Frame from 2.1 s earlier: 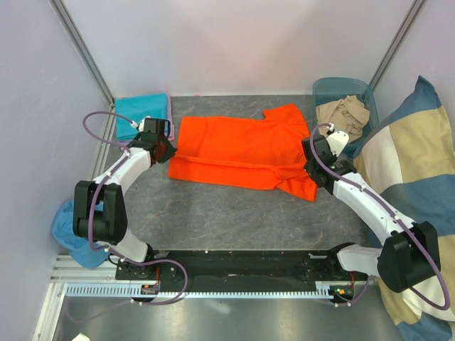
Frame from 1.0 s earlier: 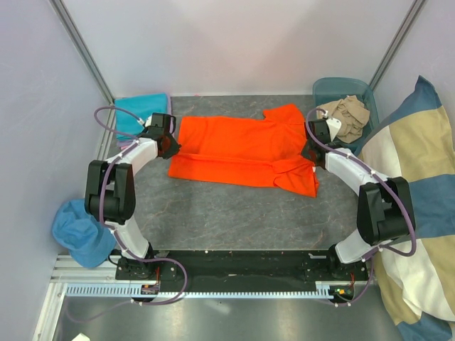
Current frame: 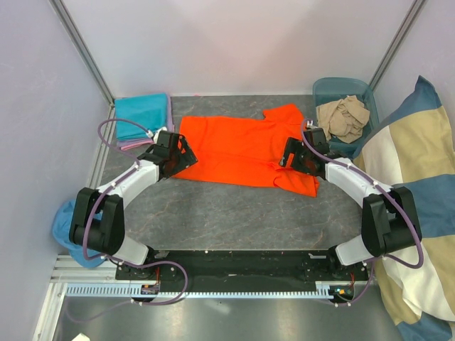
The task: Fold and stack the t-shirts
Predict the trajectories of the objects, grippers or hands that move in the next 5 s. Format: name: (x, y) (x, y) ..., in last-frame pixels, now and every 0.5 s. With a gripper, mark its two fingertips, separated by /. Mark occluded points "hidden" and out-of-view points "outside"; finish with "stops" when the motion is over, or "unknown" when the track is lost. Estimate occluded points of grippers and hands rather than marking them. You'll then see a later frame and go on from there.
robot's left gripper: (175, 171)/(194, 160) (175, 171)/(194, 160) (175, 171)/(194, 161) (175, 172)/(194, 161) (174, 172)/(194, 161) (171, 172)/(190, 161) (167, 167)/(187, 156) (167, 168)/(185, 160) (167, 173)/(177, 168) (168, 176)/(176, 172) (168, 170)/(177, 166)
robot's right gripper: (280, 163)/(301, 169) (266, 166)/(286, 172) (262, 170)/(281, 175) (259, 160)/(278, 166) (258, 144)/(277, 148) (274, 146)/(295, 150) (282, 162)/(303, 166) (280, 167)/(302, 170) stops

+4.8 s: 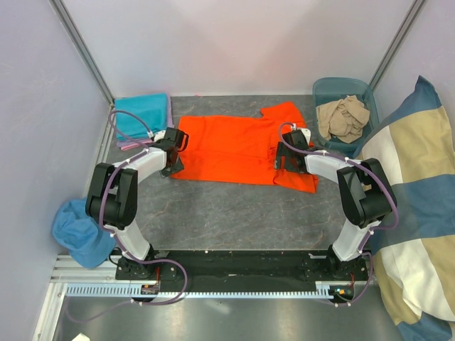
robot's left gripper: (168, 174)/(176, 171) (169, 168)/(178, 164) (172, 168)/(172, 168) (170, 173)/(170, 173) (168, 174)/(168, 174) (167, 182)/(167, 182) (166, 187)/(166, 187) (167, 191)/(167, 191) (154, 197)/(174, 186) (152, 181)/(172, 169) (162, 177)/(183, 166)
robot's right gripper: (280, 167)/(301, 170) (280, 166)/(301, 170) (280, 166)/(301, 169) (279, 166)/(301, 169) (279, 165)/(300, 168) (279, 165)/(300, 168) (278, 164)/(300, 167) (278, 164)/(300, 167) (279, 164)/(300, 167) (284, 170)/(307, 173) (287, 169)/(311, 172)

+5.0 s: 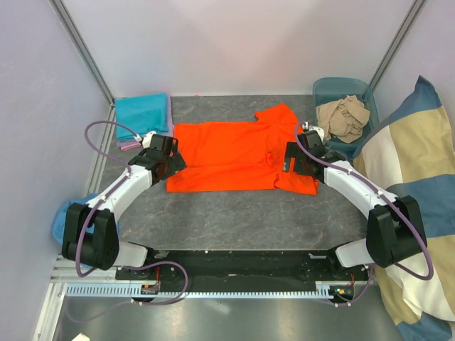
orange t-shirt: (242, 155) (242, 155) (243, 156) (244, 159) (246, 169) (246, 181) (247, 186) (247, 186) (246, 187) (244, 189) (243, 190)
robot's left gripper: (161, 177)/(181, 166) (182, 184)/(202, 176) (179, 185)/(200, 177) (176, 189)/(197, 181) (174, 194)/(194, 186) (171, 200)/(192, 191) (167, 194)/(188, 184) (170, 198)/(191, 189) (171, 203)/(190, 192) (169, 217)/(189, 205) (169, 183)/(190, 170)
robot's right gripper: (287, 167)/(311, 171) (284, 180)/(306, 183) (287, 183)/(310, 187) (288, 185)/(309, 192) (286, 205)/(310, 210) (287, 223)/(312, 224) (280, 191)/(306, 194) (275, 183)/(301, 186) (275, 184)/(302, 186) (274, 185)/(300, 186) (273, 180)/(299, 181)

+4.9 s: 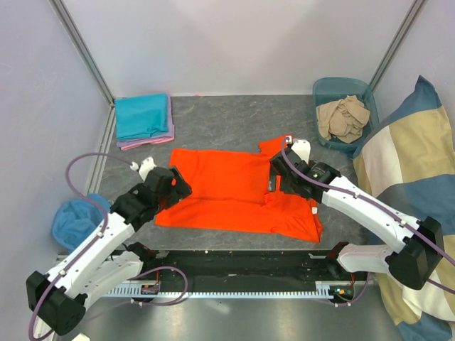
robot's left gripper: (169, 200)/(189, 187) (175, 172)/(197, 161) (173, 179)/(195, 169) (173, 181)/(194, 171) (169, 180)/(190, 169) (166, 177)/(186, 166) (165, 176)/(184, 165) (166, 157)/(182, 147) (167, 157)/(180, 151) (169, 155)/(180, 150) (174, 151)/(174, 151)
robot's right gripper: (274, 185)/(300, 186) (287, 138)/(310, 142) (282, 137)/(302, 139) (287, 137)/(300, 138) (291, 137)/(296, 138) (286, 136)/(293, 137) (286, 135)/(286, 135) stops

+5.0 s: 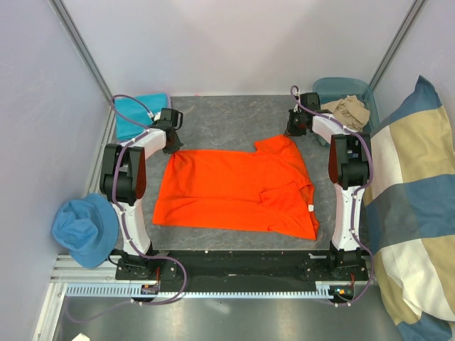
orange t-shirt: (240, 189) (241, 188) (241, 192) (240, 197) (239, 201) stops
robot's left gripper: (174, 151)/(174, 151) (178, 150)/(178, 150) (174, 147)/(174, 147) (170, 157)/(170, 157) (166, 171)/(166, 171) (165, 181)/(165, 181) (153, 187)/(172, 173) (150, 183)/(169, 169) (156, 180)/(174, 166) (172, 171)/(189, 159) (198, 179)/(216, 170)
robot's right gripper: (285, 135)/(285, 135) (287, 133)/(287, 133) (300, 138)/(300, 138) (308, 164)/(308, 164) (308, 182)/(308, 182) (306, 203)/(306, 203) (301, 204)/(312, 209) (294, 191)/(306, 196) (272, 186)/(284, 189) (267, 182)/(280, 185) (268, 183)/(280, 186)

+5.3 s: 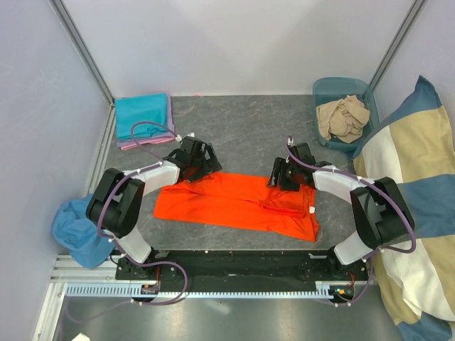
orange t-shirt: (239, 202) (239, 189) (245, 178) (248, 176) (251, 175) stops
robot's left gripper: (202, 176)/(221, 168) (204, 169)/(223, 161) (198, 158)/(216, 148) (193, 156)/(212, 147) (182, 155)/(200, 145) (174, 162)/(193, 151) (180, 164)/(198, 153) (183, 167)/(202, 157) (181, 185)/(200, 176) (180, 177)/(200, 168) (188, 176)/(207, 167)
robot's right gripper: (267, 185)/(280, 188) (262, 167)/(275, 170) (271, 154)/(286, 158) (277, 150)/(293, 153) (271, 154)/(288, 155) (273, 164)/(290, 166) (275, 172)/(293, 173) (277, 178)/(294, 179) (277, 180)/(295, 181) (278, 183)/(296, 184) (278, 184)/(296, 185)

